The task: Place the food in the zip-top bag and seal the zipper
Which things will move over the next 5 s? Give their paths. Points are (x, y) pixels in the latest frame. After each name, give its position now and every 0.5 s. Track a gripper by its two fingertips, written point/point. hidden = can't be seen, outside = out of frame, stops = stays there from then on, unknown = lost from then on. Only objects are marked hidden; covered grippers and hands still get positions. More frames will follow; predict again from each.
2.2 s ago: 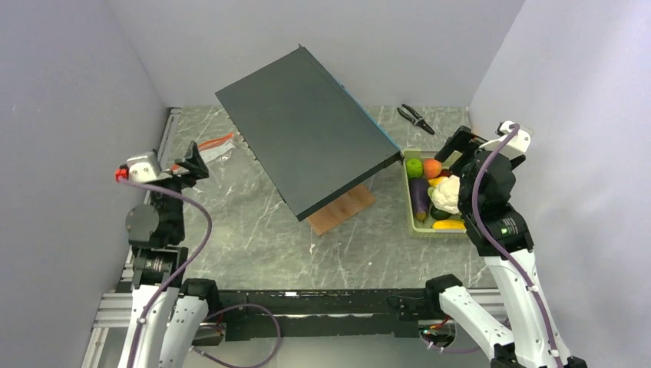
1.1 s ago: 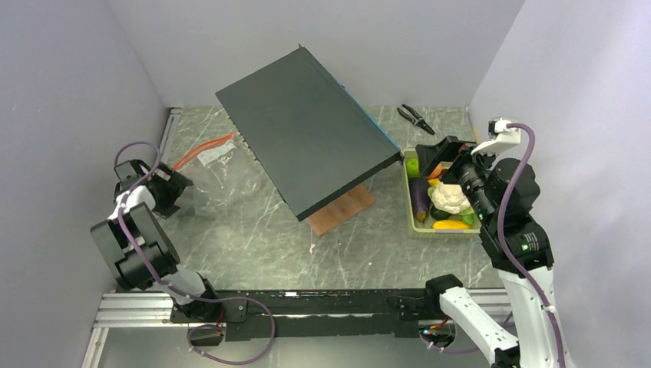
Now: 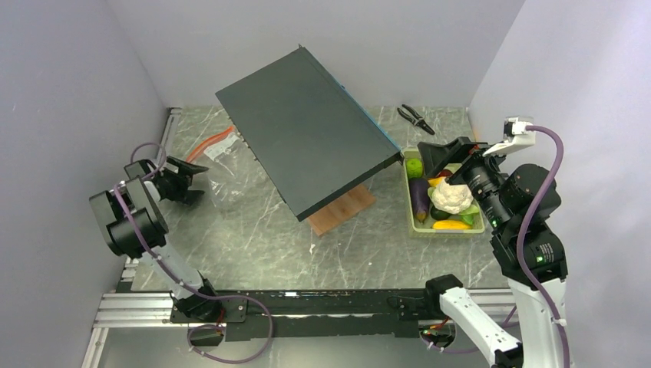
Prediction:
clear zip-top bag with orange zipper: (221, 169) (188, 138) (171, 104) (227, 108) (202, 112) (175, 128) (173, 144) (195, 170) (250, 219) (306, 262) (305, 260)
robot's left gripper: (202, 190)/(206, 168) (202, 167)/(202, 167) (164, 118)/(164, 118) (215, 143)/(215, 143) (190, 146)/(190, 146) (167, 164)/(167, 164) (165, 178)/(165, 178) (151, 208)/(189, 209) (112, 265)/(137, 265) (205, 222)/(230, 223) (270, 236)/(284, 238)
robot's right gripper: (420, 141)/(452, 142) (417, 143)/(449, 143) (400, 137)/(430, 142) (384, 129)/(398, 138) (255, 151)/(275, 155) (209, 114)/(237, 125) (184, 116)/(206, 121) (198, 135)/(198, 135) (258, 222)/(258, 222) (329, 245)/(329, 245) (330, 235)/(330, 235)

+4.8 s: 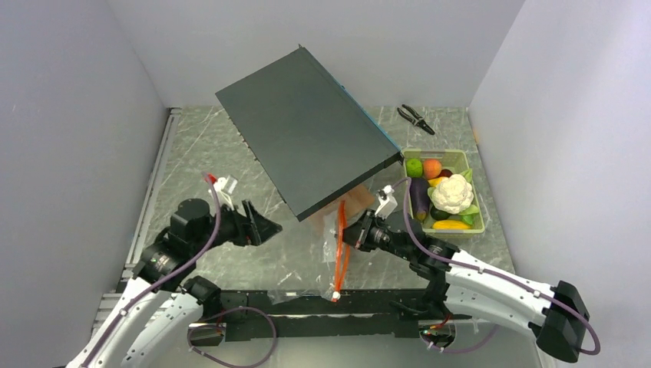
clear zip-top bag with orange zipper: (310, 257) (295, 264) (315, 254) (296, 300) (254, 271) (215, 223) (202, 211) (208, 210) (212, 211) (213, 211) (207, 212)
robot's left gripper: (263, 225)/(280, 227) (274, 236)/(288, 237) (268, 233)/(282, 235) (247, 234)/(263, 234) (174, 239)/(184, 242) (177, 213)/(201, 211) (186, 214)/(205, 213) (192, 205)/(192, 205) (206, 204)/(206, 204) (208, 204)/(208, 204) (185, 205)/(185, 205)
robot's right gripper: (336, 234)/(336, 234) (318, 241)/(318, 242) (319, 227)/(319, 227) (305, 286)/(305, 286) (245, 235)/(245, 235) (207, 195)/(207, 195) (207, 197)/(207, 197) (215, 199)/(215, 198) (225, 201)/(229, 199) (241, 192)/(258, 181) (314, 187)/(333, 177)

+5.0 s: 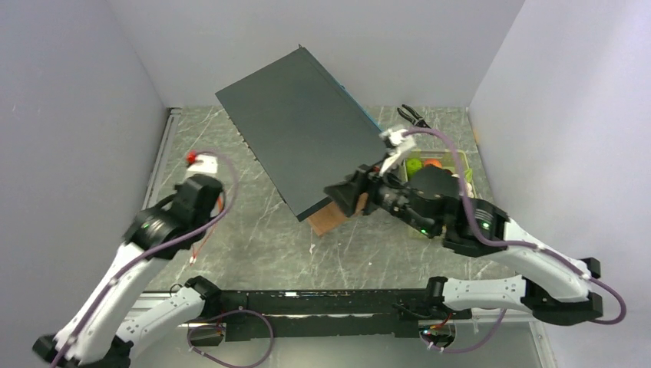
clear zip-top bag with orange zipper: (206, 212) (224, 211) stops
robot's left gripper: (194, 207)/(194, 207) (220, 206)/(220, 206) stops
robot's right gripper: (326, 187)/(345, 176) (393, 182)/(415, 183) (428, 175)/(452, 184) (446, 177)/(464, 190) (418, 181)/(429, 188) (418, 190)/(429, 197) (419, 189)/(435, 198) (418, 171)/(436, 181) (416, 182)/(435, 189) stops

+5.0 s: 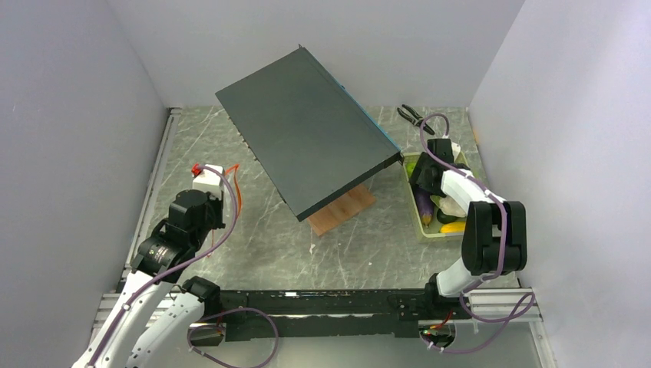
purple eggplant: (424, 203) (426, 202) (429, 184) (423, 196) (422, 202) (422, 202) (422, 200) (421, 201) (426, 209) stops
white cauliflower: (454, 201) (457, 203) (458, 204) (455, 203) (455, 203) (456, 201) (459, 198) (460, 199) (465, 201) stops
robot's right gripper: (416, 183)/(435, 191) (423, 180)/(441, 189) (428, 159)/(446, 169) (418, 163)/(444, 175) (423, 171)/(443, 181) (418, 192)/(436, 199) (412, 187)/(435, 197) (412, 184)/(436, 195) (417, 194)/(441, 206) (419, 198)/(440, 210) (414, 194)/(436, 206)

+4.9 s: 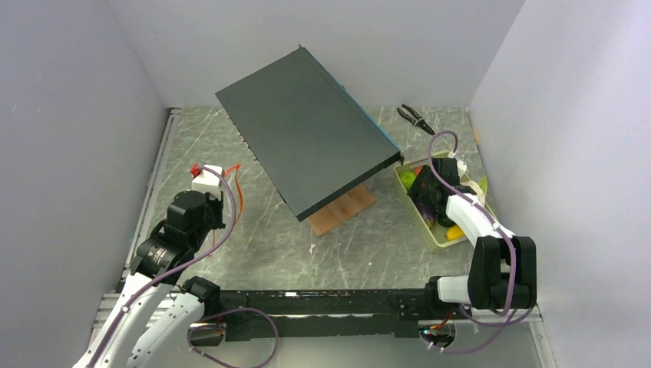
purple eggplant: (424, 206) (423, 205) (426, 198) (428, 193) (426, 190) (423, 176) (425, 136) (373, 99) (253, 136) (216, 168) (217, 190)
robot's left gripper: (219, 202)/(219, 202) (219, 202)/(219, 202) (219, 202)/(219, 202) (219, 202)/(219, 202) (219, 202)/(219, 202) (219, 202)/(219, 202) (215, 205)/(215, 205) (215, 212)/(215, 212) (218, 213)/(218, 213) (212, 214)/(212, 214) (210, 211)/(210, 211)
robot's right gripper: (414, 194)/(437, 207) (414, 192)/(435, 203) (418, 183)/(440, 194) (421, 175)/(442, 185) (419, 174)/(440, 185) (418, 169)/(438, 180) (431, 127)/(454, 137) (363, 91)/(386, 90) (248, 136)/(263, 123) (215, 180)/(222, 161) (218, 204)/(226, 183)

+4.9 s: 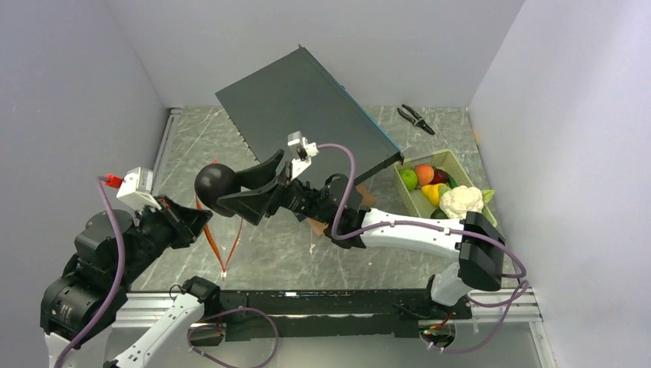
clear zip-top bag with orange zipper: (221, 219) (219, 221) (223, 220) (217, 218) (208, 215) (217, 219) (223, 219) stops
purple eggplant: (217, 188) (224, 206) (218, 198) (218, 217) (205, 224) stops
robot's left gripper: (210, 212)/(210, 212) (204, 212)/(204, 212) (206, 213)/(206, 213) (203, 213)/(203, 213) (191, 205)/(191, 205) (203, 213)/(203, 213) (208, 209)/(208, 209) stops
robot's right gripper: (218, 200)/(225, 179) (223, 218)/(238, 199) (213, 205)/(238, 193) (212, 214)/(244, 199) (306, 166)/(341, 155) (423, 156)/(455, 167) (437, 168)/(460, 184) (413, 177)/(425, 193) (408, 172)/(422, 192) (404, 174)/(416, 191) (416, 167)/(426, 178)

